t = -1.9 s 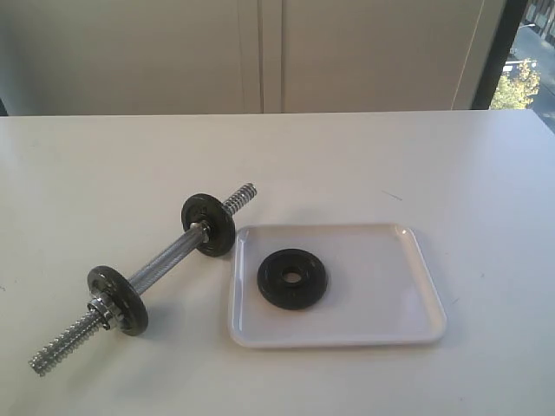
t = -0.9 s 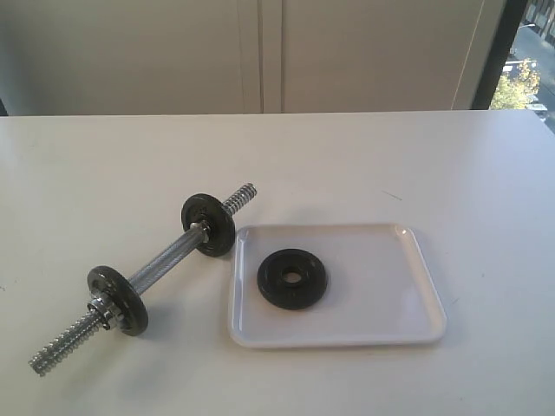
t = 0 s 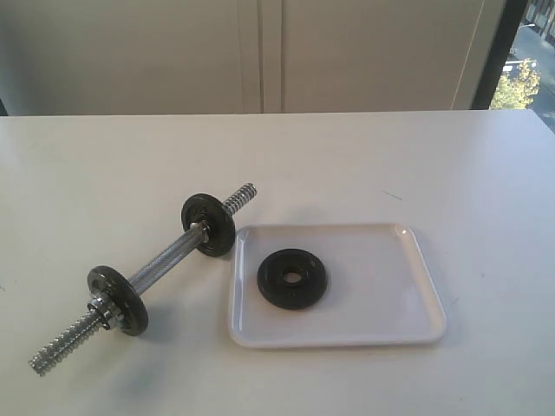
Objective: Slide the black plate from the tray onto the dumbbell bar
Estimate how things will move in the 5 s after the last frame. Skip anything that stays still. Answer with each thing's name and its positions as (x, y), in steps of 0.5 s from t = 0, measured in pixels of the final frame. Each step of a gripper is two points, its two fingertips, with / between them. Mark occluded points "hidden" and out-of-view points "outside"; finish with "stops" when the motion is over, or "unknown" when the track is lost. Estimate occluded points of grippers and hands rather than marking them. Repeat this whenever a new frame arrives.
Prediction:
chrome dumbbell bar with plates: (154, 270) (154, 270) (154, 270) (154, 270) (154, 270) (154, 270) (154, 269) (150, 269) (144, 271) stops
robot's left gripper: outside outside (134, 171)/(136, 172) (179, 207)/(184, 210) (176, 231)/(203, 249) (173, 246)/(204, 265) (175, 254)/(204, 272) (182, 257)/(199, 268) (175, 256)/(191, 268) (172, 257)/(187, 270) (168, 254)/(183, 267)

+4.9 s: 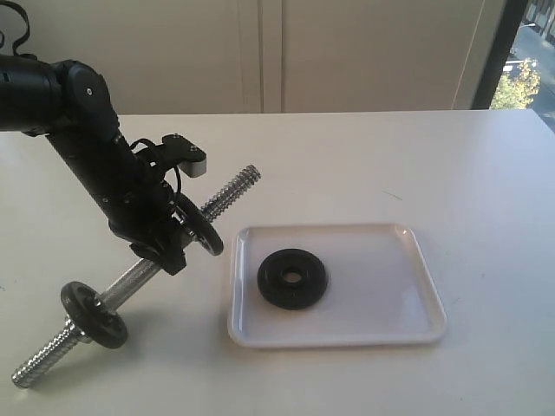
black weight plate: (292, 278) (292, 278) (292, 278) (292, 278) (292, 278) (292, 278) (292, 279) (292, 279) (291, 280) (299, 288) (307, 223)
robot's right gripper: outside outside outside outside (329, 206)/(329, 206) (244, 252)/(287, 202) (251, 279)/(296, 226) (260, 295)/(310, 248) (262, 305)/(313, 260) (268, 310)/(316, 269) (270, 238)/(324, 207)

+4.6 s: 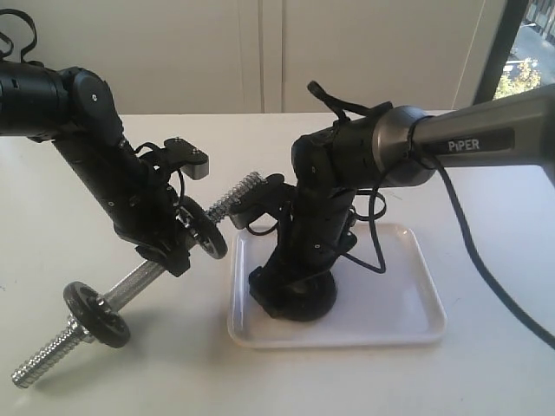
black weight plate: (301, 291) (309, 206) (309, 184) (298, 187) (297, 182) (277, 186) (278, 188) (278, 190) (278, 191) (274, 194) (269, 196)
robot's left gripper: (172, 257)/(188, 269) (172, 257)/(187, 270) (179, 264)/(192, 278) stops
robot's right gripper: (272, 313)/(320, 271) (271, 216)/(325, 193) (277, 165)/(317, 189) (275, 162)/(302, 200) (275, 156)/(303, 193) (250, 162)/(284, 194) (251, 165)/(285, 197) (251, 167)/(283, 200) (250, 167)/(283, 201) (247, 166)/(276, 206) (245, 181)/(277, 217)

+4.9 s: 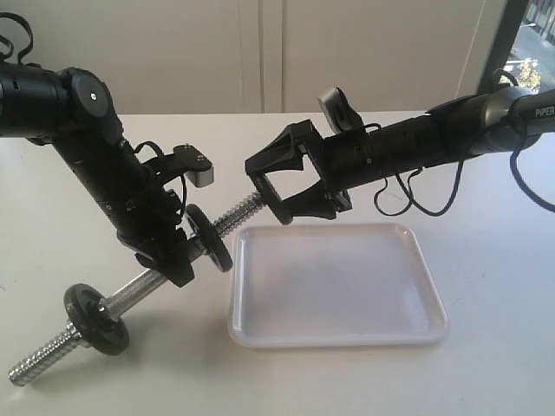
black weight plate: (271, 197) (263, 193) (255, 190) (242, 199) (230, 212) (225, 218) (225, 219) (225, 221) (216, 225) (198, 218) (200, 222)
chrome dumbbell bar with plates: (148, 282) (149, 279) (150, 276) (152, 274) (154, 274) (154, 274) (154, 274) (157, 274) (148, 275) (133, 265) (134, 269)
robot's left gripper: (180, 267)/(192, 281) (177, 270)/(190, 284) (176, 265)/(190, 278) (184, 258)/(198, 270) (184, 258)/(198, 271) (184, 258)/(198, 271) (185, 258)/(199, 270) (188, 255)/(203, 268) (175, 256)/(192, 268) (159, 249)/(177, 259) (161, 255)/(179, 266)
robot's right gripper: (244, 174)/(275, 212) (237, 181)/(270, 217) (229, 164)/(260, 203) (214, 176)/(247, 215) (192, 194)/(230, 230) (192, 196)/(230, 228) (200, 194)/(236, 225) (211, 179)/(244, 215) (242, 173)/(272, 211) (253, 175)/(280, 210) (255, 186)/(285, 220)

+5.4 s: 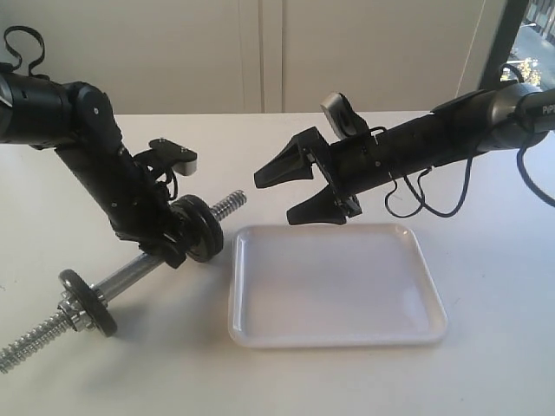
robot's left gripper: (160, 253)/(184, 265) (159, 246)/(192, 260) (159, 242)/(192, 256) (157, 240)/(190, 256) (155, 236)/(188, 252) (123, 191)/(141, 201) (38, 95)/(41, 96) outside outside outside outside
robot's right gripper: (255, 186)/(285, 220) (256, 187)/(286, 221) (256, 188)/(286, 222) (256, 188)/(286, 222) (256, 189)/(286, 222) (285, 187)/(286, 189) (376, 79)/(376, 79) outside outside stops

